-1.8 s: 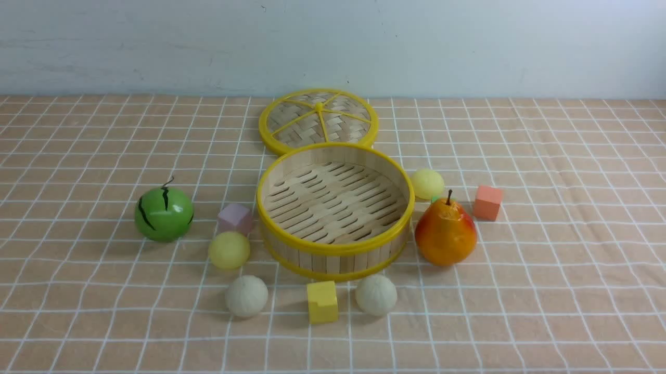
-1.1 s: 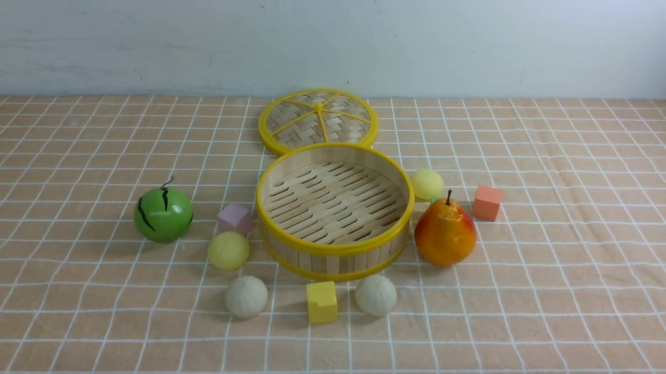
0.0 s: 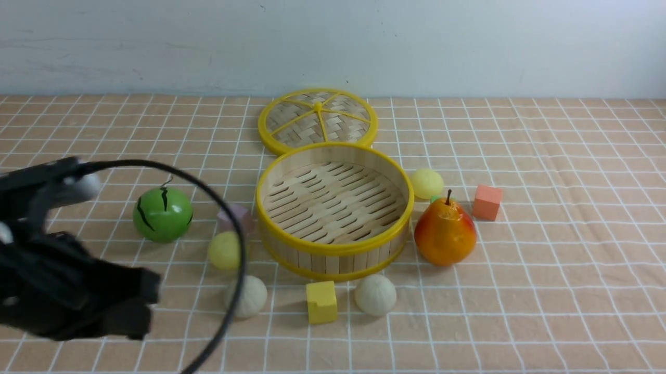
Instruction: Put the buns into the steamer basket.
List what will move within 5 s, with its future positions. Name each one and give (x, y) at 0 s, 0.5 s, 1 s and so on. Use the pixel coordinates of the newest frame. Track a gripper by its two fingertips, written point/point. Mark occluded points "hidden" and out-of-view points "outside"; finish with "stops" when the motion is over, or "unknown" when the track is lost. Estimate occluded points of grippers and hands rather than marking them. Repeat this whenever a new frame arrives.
white bun: (247, 296) (247, 296) (248, 294) (280, 250) (317, 229) stops
yellow bun: (229, 250) hidden hidden (229, 250) (229, 250) (229, 250) (229, 250) (229, 250) (229, 250) (239, 242) (261, 221)
robot's left gripper: (142, 321)/(142, 321) (233, 280)/(252, 283) (242, 282)/(262, 287) (283, 230)/(283, 230) (314, 217)/(331, 223) (204, 193)/(248, 203) (204, 225)/(234, 230) (212, 234)/(241, 239) (208, 227)/(238, 232) (222, 241)/(242, 245) (238, 174)/(238, 174)

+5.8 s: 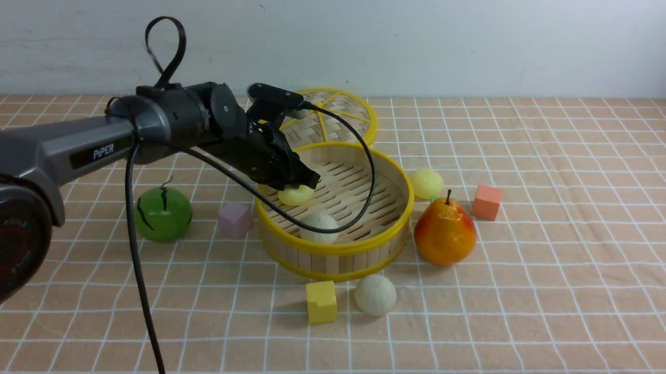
white bun: (376, 295) (376, 295) (376, 295) (376, 295) (376, 295) (376, 295) (376, 295) (376, 295) (376, 295) (377, 295) (382, 278)
robot's left gripper: (298, 181)/(303, 183) (273, 120)/(304, 124) (171, 196)/(171, 196) (17, 332)/(17, 332) (24, 350)/(24, 350) stops
robot's right gripper: outside outside outside outside outside outside outside (527, 315)/(529, 315) (386, 281)/(400, 276) (360, 285)/(383, 277) (382, 268)/(383, 268)

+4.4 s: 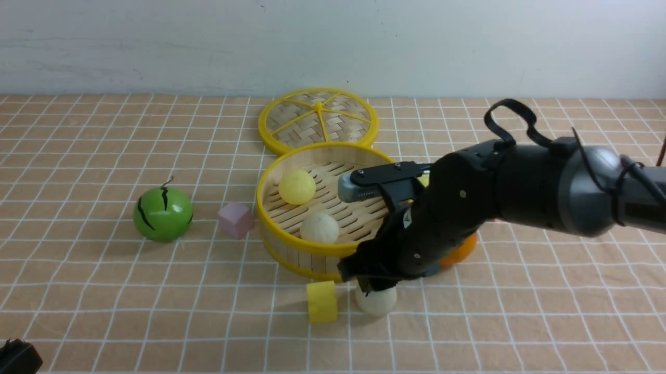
white bun: (376, 295) (384, 297) (371, 204) (371, 216) stops
yellow bun: (427, 185) (427, 185) (427, 185) (427, 185) (427, 185) (427, 185) (430, 182) (410, 175) (352, 169) (343, 191) (343, 193)
robot's right gripper: (359, 284)/(386, 275) (379, 281)/(381, 280) (372, 190)/(375, 189) (367, 177)/(399, 169) (427, 164)/(447, 162) (421, 171)/(440, 169) (423, 173)/(432, 172) (444, 129)/(445, 129) (351, 157)/(353, 157) (340, 182)/(368, 177) (488, 206)/(488, 206)

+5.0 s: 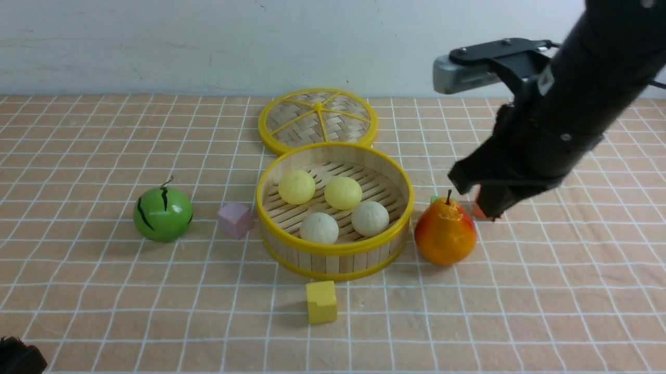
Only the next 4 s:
robot's left gripper: (19, 349)/(34, 356) (19, 348)/(35, 356) (18, 348)/(36, 357) (18, 348)/(36, 357) (17, 348)/(37, 357) (15, 345)/(36, 356) outside outside outside
robot's right gripper: (488, 206)/(488, 206) (551, 221)/(552, 221) (658, 314)/(659, 314) outside stops

